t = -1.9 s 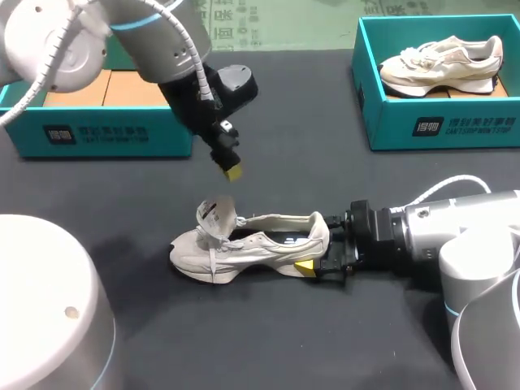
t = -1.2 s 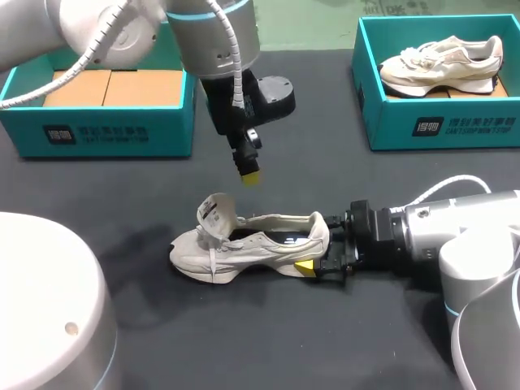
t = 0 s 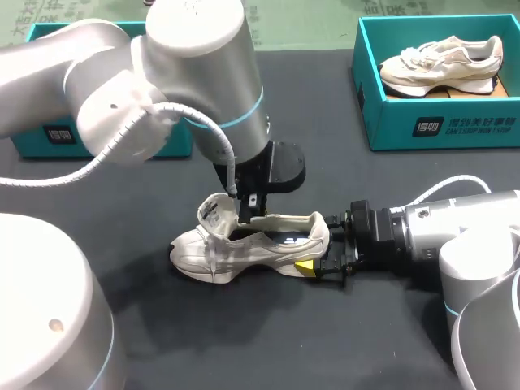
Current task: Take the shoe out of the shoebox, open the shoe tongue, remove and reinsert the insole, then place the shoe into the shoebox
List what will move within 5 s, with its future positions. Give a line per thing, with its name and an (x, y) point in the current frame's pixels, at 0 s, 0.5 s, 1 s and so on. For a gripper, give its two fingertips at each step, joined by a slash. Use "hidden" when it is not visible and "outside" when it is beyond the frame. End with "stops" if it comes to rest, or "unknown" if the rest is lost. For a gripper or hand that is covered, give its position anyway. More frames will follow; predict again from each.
robot's left gripper: (262, 212)/(262, 212) (280, 223)/(280, 223) (285, 235)/(285, 235) (275, 244)/(275, 244) (266, 254)/(266, 254) (266, 248)/(263, 263) (264, 248)/(263, 264) (263, 245)/(262, 258) (263, 240)/(263, 251) (263, 242)/(263, 247) (263, 239)/(263, 240)

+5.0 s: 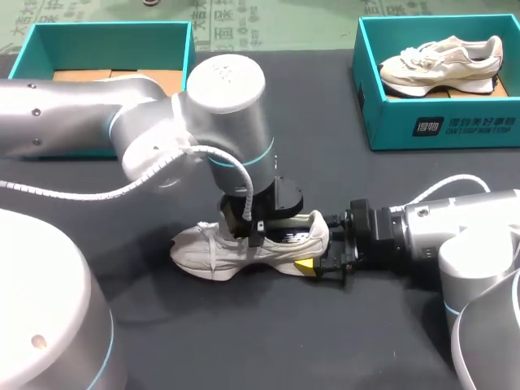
blue and black insole: (253, 243) (253, 238) (253, 233) (253, 227) (264, 225) (275, 223) stops
robot's left gripper: (263, 239)/(263, 240) (260, 233)/(260, 234) (255, 224)/(255, 225) (251, 218)/(251, 219) (269, 211)/(269, 212) (278, 210)/(279, 216) (274, 204)/(277, 219) (276, 200)/(285, 222) (288, 203)/(298, 222) (295, 205)/(303, 221) (299, 211)/(300, 213)

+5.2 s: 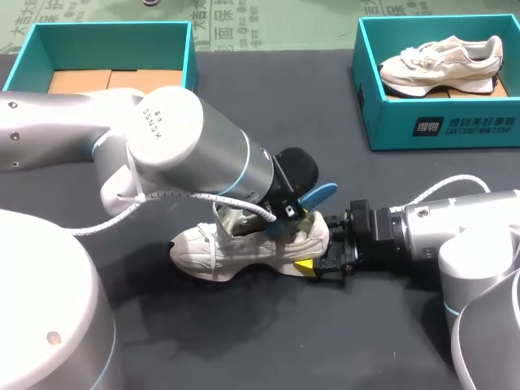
blue and black insole: (278, 221) (292, 211) (309, 198) (322, 169) (309, 142) (296, 135) (282, 127) (258, 112) (258, 106) (232, 119) (229, 121)
robot's left gripper: (302, 209)/(303, 211) (314, 195)/(315, 197) (337, 179)/(338, 181) (342, 152)/(342, 154) (323, 124)/(323, 126) (307, 121)/(307, 124) (298, 95)/(298, 97) (259, 83)/(258, 85) (254, 70)/(254, 72) (227, 81)/(227, 83) (224, 83)/(223, 84)

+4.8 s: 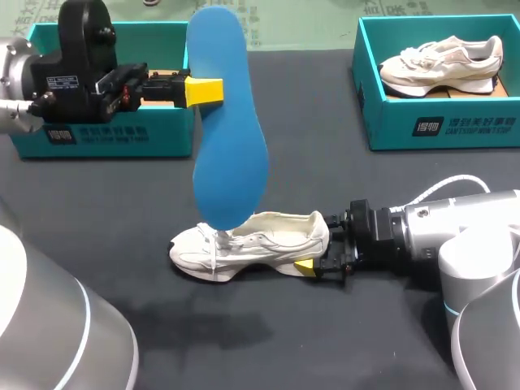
robot's right gripper: (296, 264)/(298, 232) (297, 265)/(298, 231) (307, 262)/(308, 227) (320, 261)/(319, 224) (329, 253)/(329, 218) (326, 250)/(327, 214) (311, 236)/(315, 199) (314, 243)/(317, 204) (308, 246)/(311, 207) (302, 241)/(305, 202) (294, 224)/(295, 187)

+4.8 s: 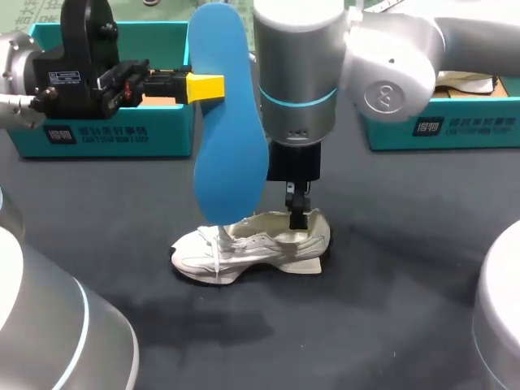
white sneaker: (251, 245) (251, 245) (251, 245) (251, 245) (252, 247) (260, 244) (267, 241) (271, 237) (282, 242) (289, 248) (287, 251)
robot's right gripper: (299, 231)/(301, 192) (283, 223)/(283, 187) (269, 232)/(268, 197) (268, 233)/(268, 216) (270, 229)/(270, 227) (280, 224)/(281, 222) (289, 230)/(291, 228) (290, 227)/(292, 226) (302, 243)/(305, 242) (306, 250)/(309, 250) (301, 252)/(304, 252)

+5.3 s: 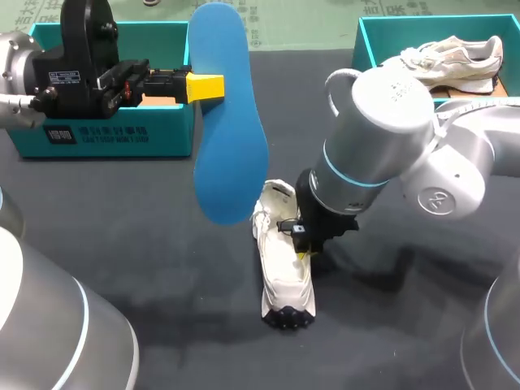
blue and black insole: (230, 118) (230, 118) (230, 118) (230, 118) (230, 118) (230, 118) (230, 118) (231, 119) (238, 112) (246, 106) (250, 102)
robot's left gripper: (225, 81)/(225, 82) (225, 81)/(225, 82) (225, 81)/(225, 82) (225, 81)/(225, 82) (225, 81)/(225, 82) (225, 81)/(225, 82) (225, 81)/(225, 82) (226, 83)/(226, 84) (228, 92)/(228, 94) (243, 89)/(243, 93) (250, 111)/(250, 115)
robot's right gripper: (299, 254)/(302, 254) (298, 254)/(301, 254) (287, 251)/(308, 251) (294, 232)/(334, 240) (323, 219)/(357, 231) (336, 219)/(359, 235) (354, 185)/(366, 210) (360, 176)/(364, 204) (346, 148)/(347, 182) (345, 137)/(344, 173) (333, 124)/(332, 164)

